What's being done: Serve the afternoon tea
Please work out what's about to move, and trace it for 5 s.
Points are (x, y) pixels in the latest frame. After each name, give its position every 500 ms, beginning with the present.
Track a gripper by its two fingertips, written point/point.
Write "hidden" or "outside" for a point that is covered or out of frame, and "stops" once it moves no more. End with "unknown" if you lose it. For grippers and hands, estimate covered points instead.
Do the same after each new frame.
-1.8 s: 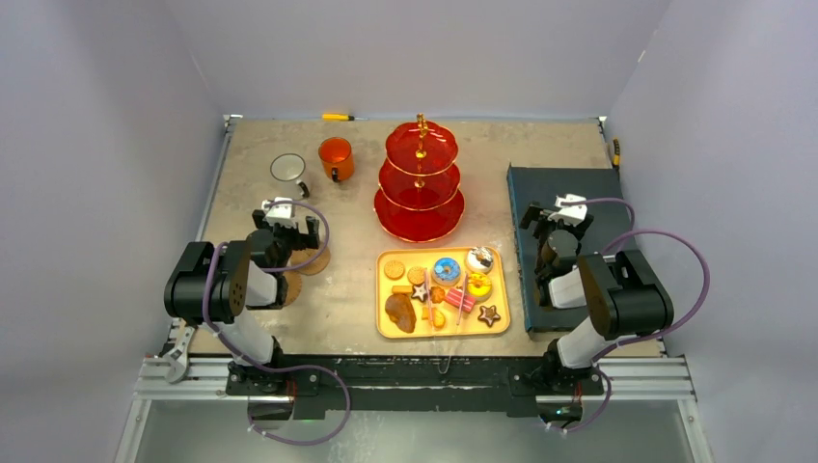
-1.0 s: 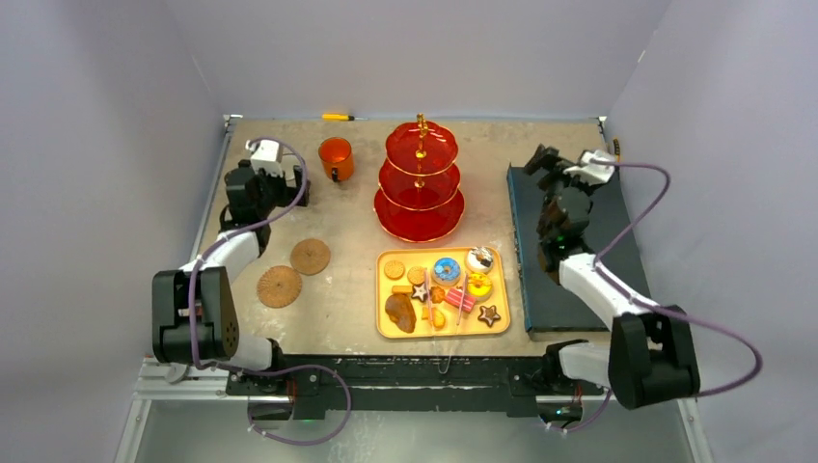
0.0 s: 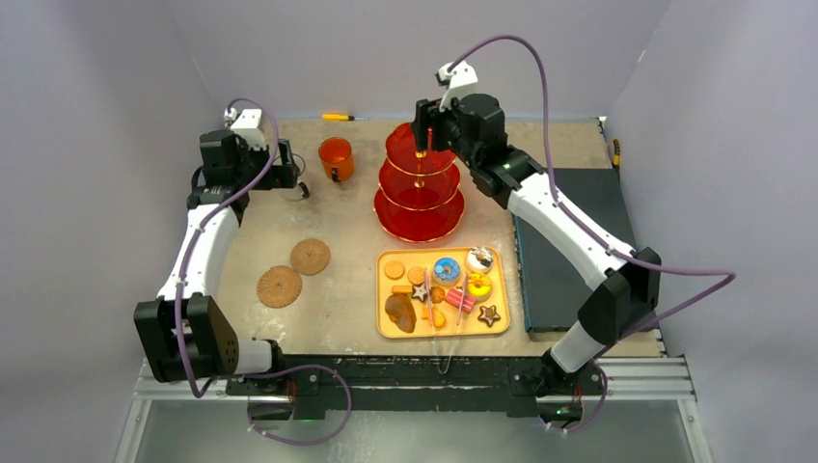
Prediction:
red three-tier stand: (419, 185) (421, 175) (423, 156) (428, 130) stops
yellow tray: (442, 293) (442, 293) (442, 293) (442, 293) (442, 293) (442, 293) (442, 293) (443, 290) (439, 268) (441, 234) (441, 230)
pink-tipped tongs: (445, 317) (445, 317) (445, 317) (445, 317) (445, 317) (445, 317) (445, 317) (444, 314) (440, 293) (449, 254) (450, 250)
blue donut: (446, 270) (446, 270) (446, 270) (446, 270) (446, 270) (446, 270) (446, 270) (446, 267) (448, 246) (443, 213) (442, 209)
white chocolate-drizzled donut: (479, 260) (479, 260) (479, 260) (479, 260) (479, 260) (479, 260) (479, 260) (480, 258) (481, 242) (471, 200) (469, 196)
yellow donut: (478, 285) (478, 285) (478, 285) (478, 285) (478, 285) (478, 285) (478, 285) (478, 283) (475, 266) (474, 223) (474, 219)
brown star cookie: (488, 315) (488, 315) (488, 315) (488, 315) (488, 315) (488, 315) (488, 315) (487, 313) (481, 302) hidden (487, 243)
white-iced star cookie: (419, 293) (419, 293) (419, 293) (419, 293) (419, 293) (419, 293) (419, 293) (419, 289) (420, 262) (422, 235) (422, 232)
brown croissant: (400, 312) (400, 312) (400, 312) (400, 312) (400, 312) (400, 312) (400, 312) (400, 307) (399, 278) (406, 254) (406, 251)
pink striped cake slice: (460, 301) (460, 301) (460, 301) (460, 301) (460, 301) (460, 301) (460, 301) (460, 298) (456, 276) (458, 238) (458, 234)
round biscuit: (394, 270) (394, 270) (394, 270) (394, 270) (394, 270) (394, 270) (394, 270) (394, 266) (398, 239) (394, 220) (392, 218)
round biscuit: (417, 275) (417, 275) (417, 275) (417, 275) (417, 275) (417, 275) (417, 275) (417, 272) (420, 248) (417, 221) (415, 218)
orange fish-shaped pastry: (433, 317) (433, 317) (433, 317) (433, 317) (433, 317) (433, 317) (433, 317) (433, 314) (429, 289) (439, 254) (440, 251)
small swirl cookie: (437, 294) (437, 294) (437, 294) (437, 294) (437, 294) (437, 294) (437, 294) (437, 291) (435, 268) (437, 235) (437, 232)
rectangular yellow biscuit: (401, 289) (401, 289) (401, 289) (401, 289) (401, 289) (401, 289) (401, 289) (402, 285) (403, 258) (404, 234) (404, 232)
robot's left gripper: (261, 169)/(298, 170) (261, 172)/(298, 172) (261, 172)/(298, 173) (266, 173)/(303, 176) (288, 177)/(321, 185) (353, 193)/(377, 216) (392, 228)/(402, 252) (407, 240)/(410, 252) (416, 221)/(417, 224) (404, 199)/(406, 202) (403, 199)/(404, 201)
robot's right gripper: (414, 124)/(439, 116) (423, 123)/(423, 123) (419, 98)/(419, 98) (436, 71)/(436, 71) (421, 74)/(437, 71) (442, 87)/(479, 86) (472, 188)/(506, 193) (464, 237)/(497, 241) (463, 248)/(494, 252) (451, 256)/(479, 258) (440, 267)/(461, 265)

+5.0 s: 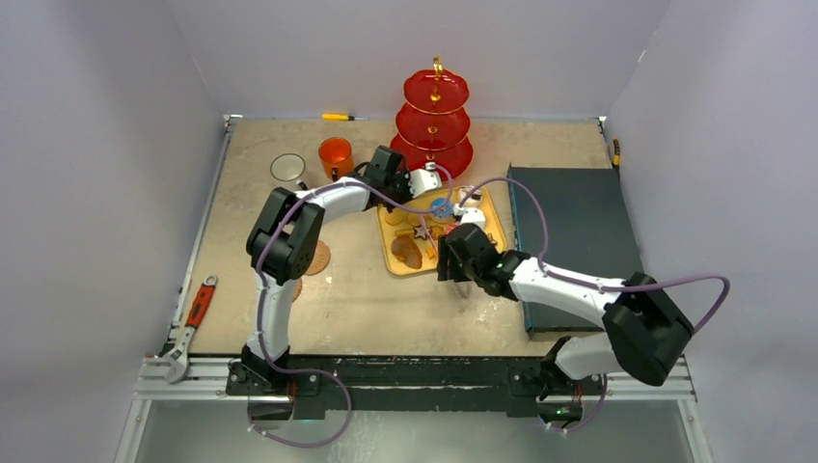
pink-tipped tongs: (450, 249) (448, 247) (445, 246) (444, 246) (443, 244) (442, 242) (434, 237) (423, 229) (416, 214) (409, 199) (405, 188)
robot's left gripper: (403, 199)/(404, 200) (403, 197)/(403, 199) (396, 190)/(397, 209) (390, 175)/(391, 200) (387, 182)/(388, 206) (387, 185)/(386, 210) (398, 203)/(387, 232) (388, 208)/(375, 232) (380, 213)/(374, 223) (377, 219)/(376, 222) (378, 222)/(378, 224)
robot's right gripper: (438, 268)/(459, 266) (431, 274)/(448, 271) (433, 269)/(442, 267) (433, 265)/(446, 261) (432, 254)/(447, 249) (442, 264)/(443, 264) (428, 238)/(428, 238) (419, 249)/(419, 249) (414, 249)/(414, 249) (403, 236)/(427, 210) (446, 169)/(480, 142)

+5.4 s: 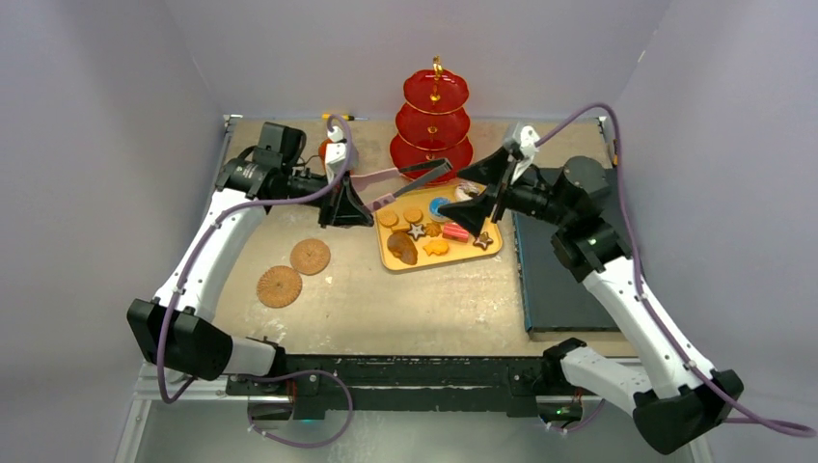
pink-tipped tongs: (401, 180) (401, 176) (403, 172) (405, 171) (404, 173) (402, 178) (439, 185) (449, 198) (453, 205) (452, 203) (458, 190)
blue donut: (441, 207) (441, 208) (442, 208) (442, 208) (442, 208) (442, 208) (440, 208) (439, 208) (438, 208) (436, 205) (440, 190)
robot's left gripper: (375, 219)/(375, 221) (378, 211)/(378, 212) (382, 209)/(382, 210) (383, 210)/(383, 212) (381, 210)/(381, 212) (380, 189)/(379, 224) (356, 164)/(371, 200) (331, 155)/(357, 187) (326, 150)/(353, 181) (323, 147)/(352, 177) (323, 143)/(352, 174)
robot's right gripper: (440, 205)/(456, 173) (419, 209)/(426, 177) (393, 200)/(398, 162) (387, 203)/(391, 164) (381, 193)/(385, 164) (380, 186)/(385, 168) (420, 175)/(442, 161) (436, 195)/(463, 186) (437, 196)/(463, 188) (437, 202)/(459, 195) (442, 182)/(459, 177)

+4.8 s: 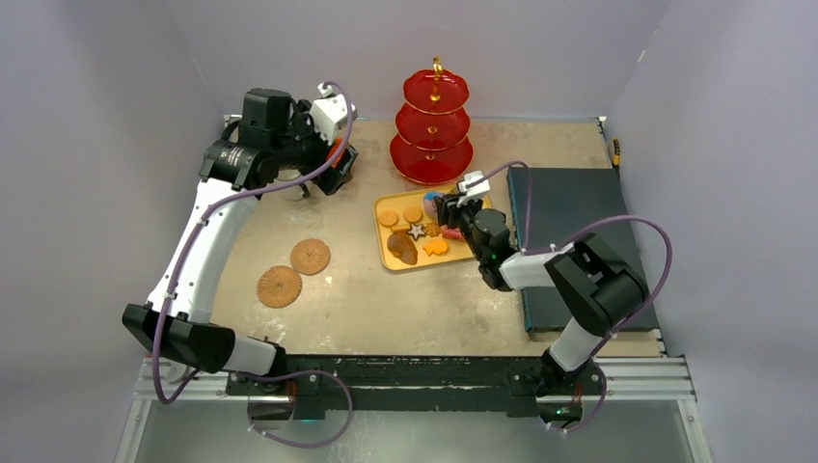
pink-tipped tongs: (451, 202) (471, 167) (467, 160) (465, 161) (477, 171) (484, 177) (483, 178) (477, 177) (455, 170) stops
blue donut: (433, 202) (454, 167) stops
white chocolate-drizzled donut: hidden (467, 194) (467, 194) (467, 194) (467, 194) (466, 191) (465, 185) (458, 178) (434, 170) stops
robot's right gripper: (436, 195)/(452, 190) (460, 162)/(476, 160) (458, 151)/(473, 150) (454, 152)/(477, 151) (469, 162)/(495, 162) (468, 175)/(493, 174) (468, 186)/(488, 185) (466, 170)/(483, 169) (443, 163)/(458, 161) (436, 162)/(452, 161) (434, 161)/(459, 161)

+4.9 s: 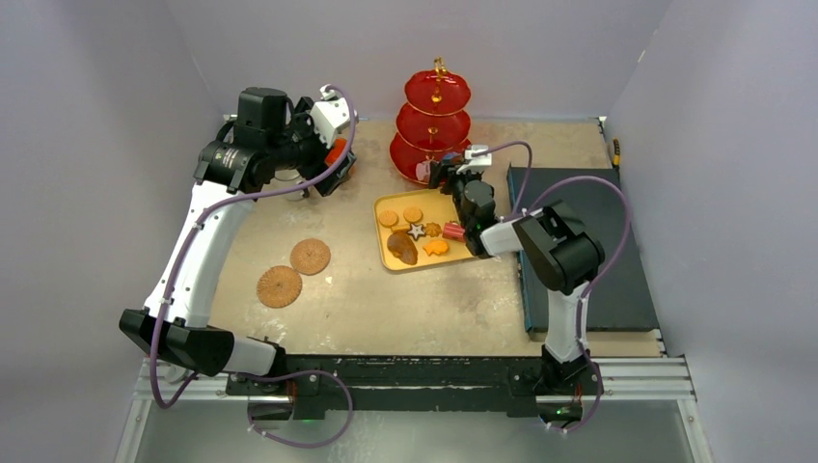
pink-tipped tongs: (446, 168) (472, 187) (484, 200) (484, 205) (482, 205) (480, 205) (478, 203) (474, 199) (473, 198) (448, 167) (425, 168)
yellow donut: hidden (470, 216) (470, 216) (470, 216) (470, 216) (470, 215) (469, 213) (465, 208) (464, 206) (433, 167) (407, 170)
robot's right gripper: (432, 161)/(457, 160) (460, 172)/(486, 172) (474, 197)/(502, 198) (463, 207)/(489, 203) (465, 219)/(491, 216) (466, 202)/(493, 202) (469, 195)/(489, 196) (463, 186)/(488, 187) (461, 195)/(482, 195) (438, 160)/(456, 160) (412, 162)/(430, 161)

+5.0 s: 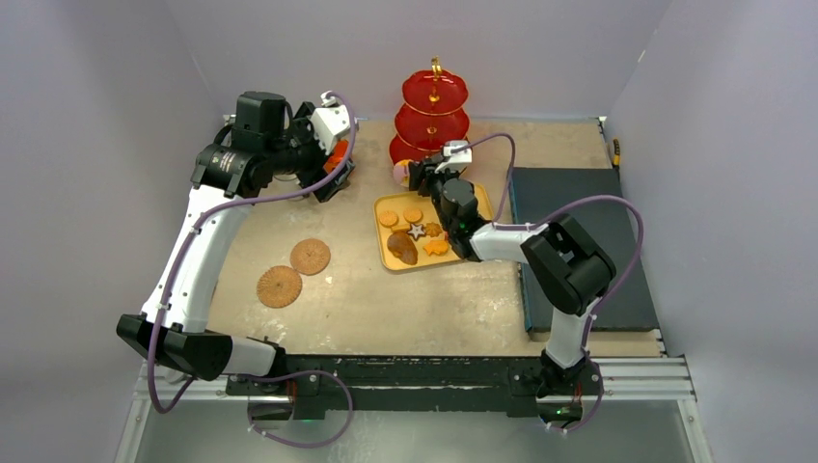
pink-tipped tongs: (423, 169) (419, 165) (422, 157) (430, 166) (458, 189) (489, 219) (495, 227) (492, 221) (491, 211) (487, 175) (477, 117)
yellow donut: (405, 170) (403, 168) (404, 159) (410, 155) stops
robot's right gripper: (411, 162)/(429, 161) (409, 161)/(425, 162) (410, 151)/(431, 155) (413, 158)/(438, 162) (451, 183)/(478, 186) (484, 218)/(508, 224) (493, 224)/(515, 230) (484, 217)/(505, 223) (485, 215)/(503, 219) (477, 148)/(494, 152) (469, 105)/(486, 107)

